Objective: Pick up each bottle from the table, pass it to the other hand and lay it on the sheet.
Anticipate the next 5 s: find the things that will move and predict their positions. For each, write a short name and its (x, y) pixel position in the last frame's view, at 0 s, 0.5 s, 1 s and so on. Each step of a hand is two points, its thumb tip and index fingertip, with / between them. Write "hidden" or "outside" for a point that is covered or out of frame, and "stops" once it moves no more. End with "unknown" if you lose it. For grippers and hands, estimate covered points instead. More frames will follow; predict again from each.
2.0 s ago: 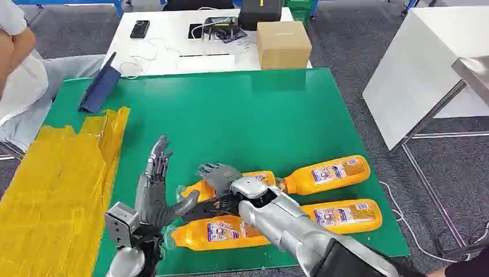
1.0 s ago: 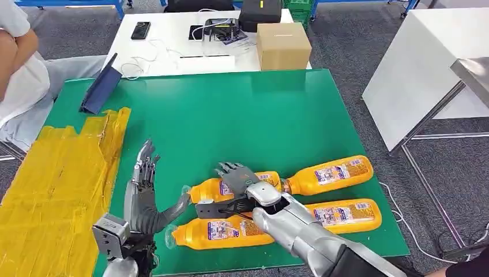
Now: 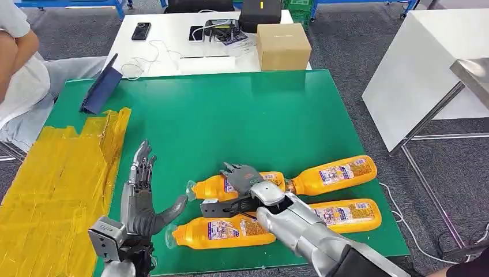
orange detergent bottle: (238, 186) (241, 184) (261, 171) (281, 158) (287, 156) (270, 160) (236, 159) (213, 165) (195, 177) (191, 180) (191, 180)
left robot hand: (184, 197)/(146, 141) (183, 197)/(144, 140) (192, 201)/(157, 141) (200, 204)/(170, 143) (208, 207)/(184, 145) (225, 216)/(215, 144) (220, 210)/(204, 143) (217, 203)/(194, 139) (213, 193)/(182, 127) stops
right robot hand: (232, 198)/(221, 171) (237, 196)/(226, 171) (250, 183)/(258, 155) (263, 170)/(291, 139) (267, 169)/(304, 141) (251, 178)/(289, 150) (222, 179)/(251, 145) (205, 186)/(223, 147) (197, 199)/(198, 155) (196, 202)/(193, 156) (196, 202)/(193, 156)

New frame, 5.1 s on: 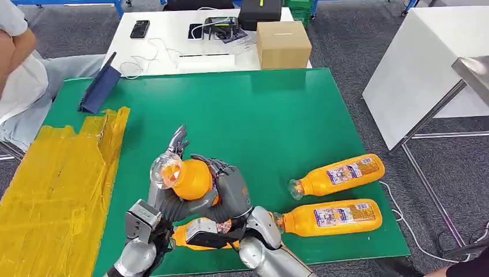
orange detergent bottle: (191, 180) (196, 180) (197, 179) (195, 176) (192, 173) (181, 166) (165, 156) (145, 157) (124, 161) (103, 164) (100, 174)
left robot hand: (215, 192)/(183, 126) (217, 195)/(189, 127) (216, 193)/(192, 131) (212, 189)/(193, 136) (208, 185)/(194, 141) (198, 175)/(181, 138) (184, 163)/(159, 129) (165, 164)/(149, 132) (146, 168)/(141, 138) (126, 172)/(133, 144) (121, 182)/(130, 154)
right robot hand: (196, 202)/(193, 156) (196, 206)/(197, 154) (195, 206)/(201, 152) (193, 205)/(205, 148) (192, 203)/(209, 145) (193, 201)/(216, 142) (195, 198)/(224, 139) (222, 194)/(262, 138) (255, 190)/(308, 138) (288, 185)/(354, 138) (296, 183)/(364, 137)

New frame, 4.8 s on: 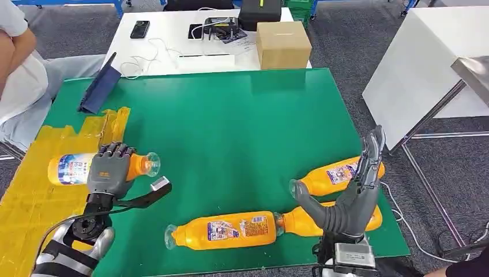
orange detergent bottle: (101, 168) (99, 183) (90, 191) (89, 187) (90, 194) (89, 194) (89, 194) (89, 194) (90, 193) stops
left robot hand: (122, 177)/(132, 149) (118, 190)/(127, 161) (117, 195)/(124, 168) (126, 200)/(122, 158) (135, 198)/(127, 159) (141, 196)/(132, 154) (141, 197)/(131, 153) (141, 197)/(131, 153) (143, 197)/(131, 153) (152, 199)/(135, 152) (162, 202)/(138, 151)
right robot hand: (296, 184)/(364, 138) (297, 181)/(364, 136) (297, 178)/(361, 135) (299, 174)/(360, 133) (305, 172)/(364, 134) (307, 173)/(367, 135) (307, 173)/(367, 135) (307, 173)/(367, 135) (311, 175)/(367, 137) (327, 187)/(368, 146) (344, 199)/(370, 154)

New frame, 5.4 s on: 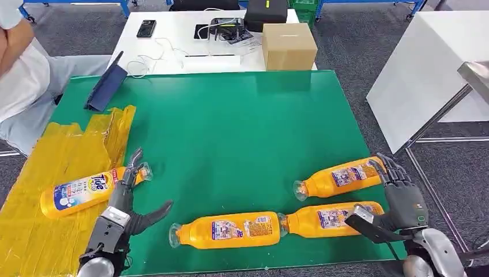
orange detergent bottle: (342, 177) (342, 177) (342, 177) (341, 176) (331, 169) (329, 169) (328, 170) (333, 176) (329, 170) (322, 160) (316, 150)
left robot hand: (170, 204)/(141, 150) (175, 202)/(147, 147) (179, 201)/(154, 144) (183, 199)/(160, 141) (186, 196)/(164, 138) (188, 195)/(166, 136) (189, 194)/(168, 135) (191, 194)/(171, 134) (193, 197)/(172, 138) (195, 202)/(173, 143) (196, 207)/(173, 147)
right robot hand: (358, 208)/(371, 161) (362, 201)/(373, 155) (366, 193)/(376, 150) (366, 185)/(375, 145) (348, 174)/(355, 138) (337, 178)/(335, 144) (330, 182)/(321, 150) (337, 190)/(327, 155) (332, 185)/(324, 150) (323, 176)/(318, 141) (314, 168)/(313, 133)

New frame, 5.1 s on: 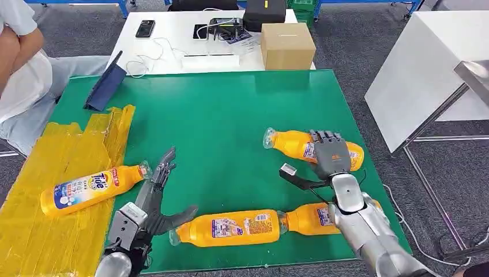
orange detergent bottle: (315, 148) (315, 138) (311, 130) (294, 130) (278, 132) (252, 141) (218, 156) (214, 159) (203, 162) (190, 170) (182, 174)
left robot hand: (196, 208)/(173, 148) (197, 210)/(173, 150) (198, 211)/(175, 150) (203, 208)/(181, 144) (207, 204)/(186, 140) (210, 200)/(191, 136) (214, 196)/(194, 134) (213, 193)/(191, 133) (210, 195)/(185, 134) (209, 193)/(184, 130) (209, 191)/(185, 127)
right robot hand: (313, 166)/(312, 132) (310, 157)/(317, 121) (303, 149)/(319, 114) (282, 147)/(308, 122) (263, 148)/(296, 129) (241, 159)/(270, 136) (213, 176)/(235, 145) (209, 178)/(229, 147) (201, 182)/(217, 146) (194, 192)/(196, 150) (190, 197)/(183, 152)

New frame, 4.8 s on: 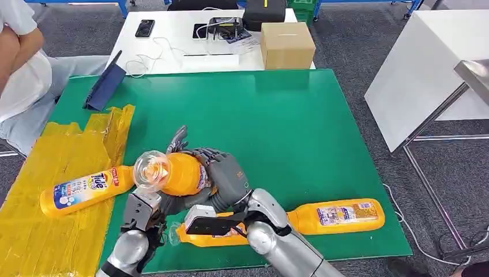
orange detergent bottle: (182, 174) (181, 174) (181, 175) (182, 175) (185, 173) (187, 172) (188, 172) (187, 172) (184, 168) (167, 158) (147, 148)
left robot hand: (209, 191)/(184, 127) (208, 191)/(184, 128) (208, 192)/(183, 130) (208, 192)/(183, 131) (208, 192)/(182, 131) (207, 191)/(183, 134) (206, 191)/(190, 149) (206, 191)/(191, 152) (198, 185)/(184, 146) (178, 181)/(166, 138) (156, 177)/(146, 129)
right robot hand: (190, 197)/(183, 152) (190, 197)/(183, 152) (191, 198)/(185, 152) (193, 199)/(189, 153) (195, 199)/(194, 153) (198, 198)/(198, 153) (200, 198)/(201, 154) (201, 198)/(202, 155) (197, 199)/(207, 145) (217, 199)/(245, 139) (245, 198)/(290, 134)

